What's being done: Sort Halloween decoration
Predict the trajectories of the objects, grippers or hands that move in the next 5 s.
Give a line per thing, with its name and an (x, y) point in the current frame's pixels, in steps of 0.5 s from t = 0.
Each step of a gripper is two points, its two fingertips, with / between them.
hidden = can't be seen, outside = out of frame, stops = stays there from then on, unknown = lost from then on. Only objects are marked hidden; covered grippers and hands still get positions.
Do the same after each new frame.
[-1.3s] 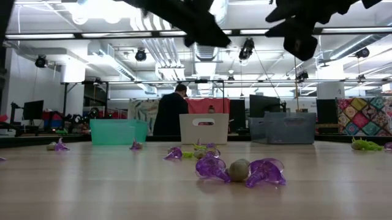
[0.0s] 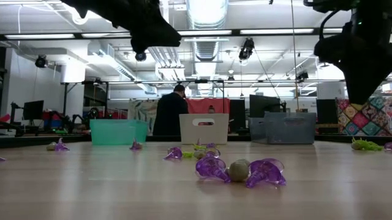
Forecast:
robot's right gripper: (354, 102)/(359, 103) (349, 117)/(353, 116) (352, 131)/(356, 130) (348, 133)/(353, 131) (351, 137)/(355, 135) (354, 140)/(356, 139) (333, 132)/(333, 132) (347, 121)/(348, 121) (348, 129)/(358, 123) (352, 139)/(361, 134) (354, 142)/(359, 139)

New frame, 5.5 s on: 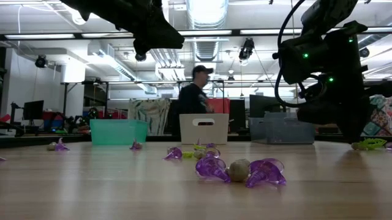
green toy spider: (371, 144) (346, 138) (321, 133) (325, 136) (298, 87) (277, 49) hidden hidden hidden hidden hidden
robot's left gripper: (181, 46)/(183, 42) (181, 45)/(183, 41) (181, 45)/(183, 41) (181, 45)/(183, 41) (192, 32)/(193, 26) (225, 30)/(224, 23) (245, 7)/outside outside outside outside outside
robot's right gripper: (353, 141)/(353, 141) (330, 134)/(330, 134) (299, 114)/(299, 114) (317, 128)/(317, 128) (295, 99)/(295, 99) (274, 29)/(274, 30) outside outside outside stops

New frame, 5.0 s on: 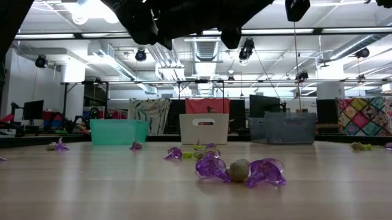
green toy spider: hidden (273, 14) (272, 18) (273, 14) (274, 14) (273, 17) (280, 43) (306, 89) (325, 124) (331, 141) (341, 149)
robot's left gripper: outside (273, 28)/(273, 27) (272, 30)/(272, 30) (274, 24)/(274, 24) (274, 24)/(274, 24) (275, 28)/(275, 28) (272, 47)/(272, 47) (308, 103)/(308, 103) (325, 122)/(325, 122) (318, 125)/(328, 123) (296, 89)/(304, 85)
robot's right gripper: outside outside outside/(271, 6) (273, 11)/(269, 20) (271, 13)/(271, 14) (264, 5)/(264, 6) outside outside outside outside outside

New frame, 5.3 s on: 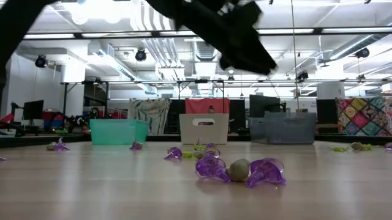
robot's left gripper: (266, 69)/(271, 64) (192, 39)/(194, 32) (146, 29)/(145, 20) (133, 23)/(131, 13) (136, 27)/(135, 16) (141, 38)/(142, 28) (131, 60)/(131, 52) (124, 94)/(124, 89) (130, 116)/(127, 115) (135, 136)/(130, 139) (136, 136)/(132, 139)
robot's right gripper: outside outside (181, 36)/(181, 36) (148, 76)/(148, 76) (127, 100)/(127, 100) (128, 102)/(134, 103) (181, 75)/(183, 79) (231, 43)/(229, 48) (250, 40)/(247, 48) (252, 53)/(250, 60) (252, 54)/(250, 60)

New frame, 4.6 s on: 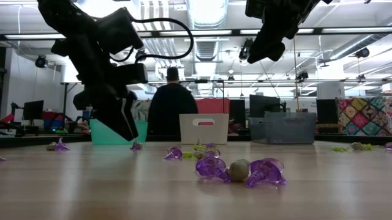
translucent purple plastic toy: (135, 145) (136, 145) (137, 145) (137, 145) (136, 145) (136, 145) (138, 141) (149, 120) (178, 50) (190, 32) (194, 32)
robot's left gripper: (134, 137)/(130, 140) (136, 136)/(132, 139) (140, 133)/(136, 136) (138, 136)/(136, 139) (137, 147)/(136, 149) (140, 141)/(138, 143) (137, 142)/(136, 144) (146, 126)/(146, 126) (180, 36)/(180, 36) (188, 28)/(188, 28) (194, 29)/(194, 29)
robot's right gripper: (252, 53)/(250, 60) (251, 54)/(250, 60) (251, 54)/(250, 61) (252, 53)/(250, 60) (253, 52)/(251, 59) (254, 50)/(252, 58) (255, 50)/(252, 58) (253, 47)/(250, 55) (216, 26)/(213, 33) (197, 34)/(197, 40) (196, 30)/(196, 36)

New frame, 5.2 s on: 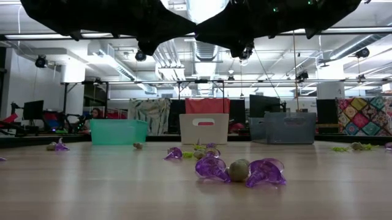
translucent purple plastic toy: (196, 31) (196, 32) (196, 33) (196, 33) (209, 47) (243, 83) (277, 109) (287, 119) hidden hidden hidden
robot's left gripper: (195, 27)/(195, 27) (194, 28)/(194, 28) (194, 34)/(194, 32) (193, 38)/(194, 35) (191, 47)/(192, 44) (187, 60)/(188, 58) (187, 60)/(188, 58) (187, 61)/(188, 58) (187, 61)/(187, 58) (184, 67)/(185, 65) (148, 109)/(147, 110)
robot's right gripper: (196, 31)/(196, 36) (196, 35)/(196, 35) (196, 34)/(196, 34) (196, 33)/(196, 34) (199, 33)/(199, 33) (253, 82)/(253, 82) (275, 110)/(275, 110) (288, 122)/(288, 122) (289, 124)/(290, 124) (285, 120)/(291, 120) (269, 95)/(274, 96)

